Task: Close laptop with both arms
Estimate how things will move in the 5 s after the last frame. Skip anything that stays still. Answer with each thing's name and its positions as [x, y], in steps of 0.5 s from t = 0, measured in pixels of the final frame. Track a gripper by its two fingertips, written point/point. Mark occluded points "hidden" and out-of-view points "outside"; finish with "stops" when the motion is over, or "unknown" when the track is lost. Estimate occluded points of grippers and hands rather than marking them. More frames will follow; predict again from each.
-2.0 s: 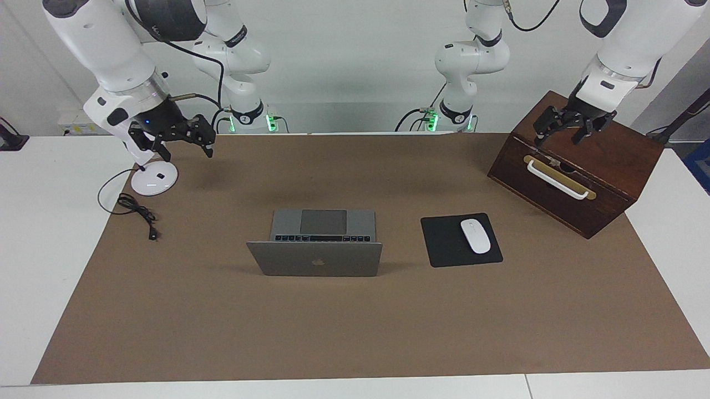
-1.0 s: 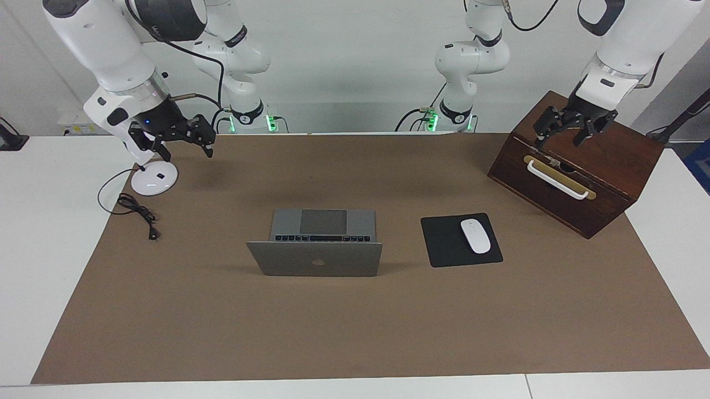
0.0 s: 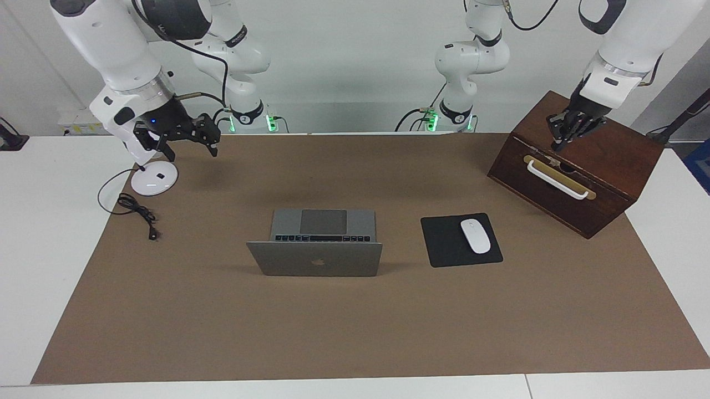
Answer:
robot's left gripper: [556, 148]/[558, 147] [556, 151]/[556, 151] [520, 174]/[520, 174] [466, 176]/[466, 176] [423, 173]/[424, 173] [396, 186]/[396, 186] [380, 200]/[381, 200] [375, 210]/[375, 210] [368, 216]/[368, 216] stops
robot's right gripper: [174, 159]/[213, 154] [174, 159]/[213, 155] [177, 162]/[213, 158] [197, 172]/[228, 169] [236, 190]/[240, 190] [257, 213]/[257, 213] [269, 237]/[270, 237] [277, 255]/[278, 255] [277, 264]/[277, 264] [294, 262]/[294, 262] [297, 258]/[297, 258]

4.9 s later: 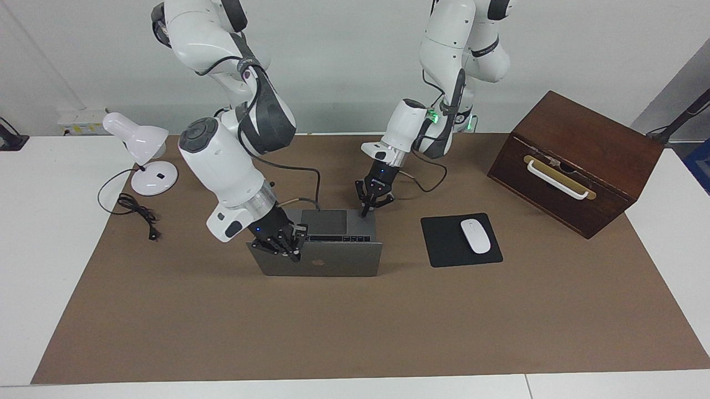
robot's right gripper: [296, 260]/[296, 260] [302, 251]/[302, 251] [301, 245]/[302, 245] [301, 241]/[302, 241] [302, 239]/[302, 239] [303, 239]/[303, 239] [303, 238]/[304, 238] [305, 240]/[305, 239] stops

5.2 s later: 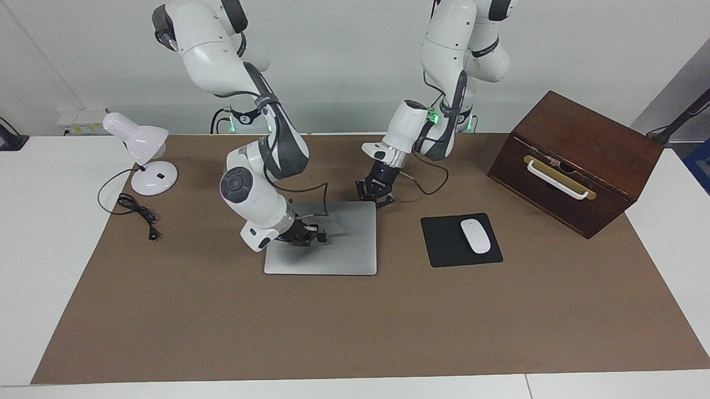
robot's left gripper: [364, 217]/[364, 217] [364, 217]/[364, 217] [365, 218]/[365, 218] [373, 222]/[373, 222] [382, 214]/[383, 214] [400, 188]/[400, 188] [421, 165]/[436, 170] [438, 153]/[471, 160] [489, 152]/[523, 154] [520, 140]/[554, 138] [526, 141]/[559, 139]
robot's right gripper: [307, 244]/[307, 244] [308, 243]/[308, 243] [297, 234]/[297, 234] [281, 209]/[281, 209] [258, 179]/[258, 179] [231, 151]/[250, 149] [205, 145]/[244, 142] [187, 150]/[228, 149] [184, 154]/[224, 153] [171, 150]/[211, 150] [156, 139]/[197, 139]

